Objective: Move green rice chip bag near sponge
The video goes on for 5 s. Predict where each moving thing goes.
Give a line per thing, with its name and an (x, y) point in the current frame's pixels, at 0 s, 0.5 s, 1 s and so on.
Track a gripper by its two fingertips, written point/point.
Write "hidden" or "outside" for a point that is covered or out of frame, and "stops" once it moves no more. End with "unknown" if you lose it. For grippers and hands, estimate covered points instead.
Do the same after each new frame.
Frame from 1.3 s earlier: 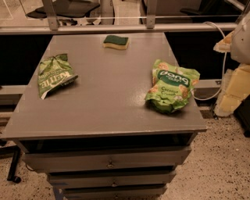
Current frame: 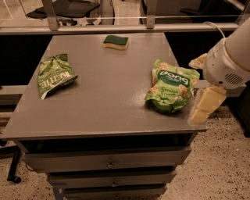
green Dang rice chip bag: (171, 86) (171, 86) (170, 85) (169, 84) (164, 76) (163, 68) (161, 64) (156, 60) (148, 48) (147, 41) (145, 38)
robot gripper with yellow fingers: (192, 123)/(190, 64) (176, 122)/(179, 68) (167, 116)/(172, 72) (161, 107)/(167, 75) (157, 92)/(161, 74) (157, 74)/(160, 63) (157, 66)/(159, 57) (156, 62)/(157, 54) (152, 53)/(153, 44) (151, 45)/(152, 37) (148, 43)/(149, 35)

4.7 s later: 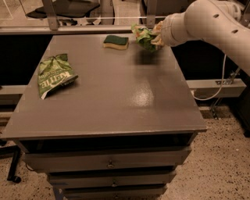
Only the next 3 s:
green Dang rice chip bag: (146, 38) (144, 37) (143, 37) (139, 37) (139, 41) (141, 44) (141, 45)
robot gripper with yellow fingers: (150, 42)/(151, 35) (147, 43)/(148, 35) (145, 43)/(146, 35) (142, 43)/(143, 34) (142, 46)/(143, 24) (145, 50)/(149, 12) (152, 54)/(164, 4)

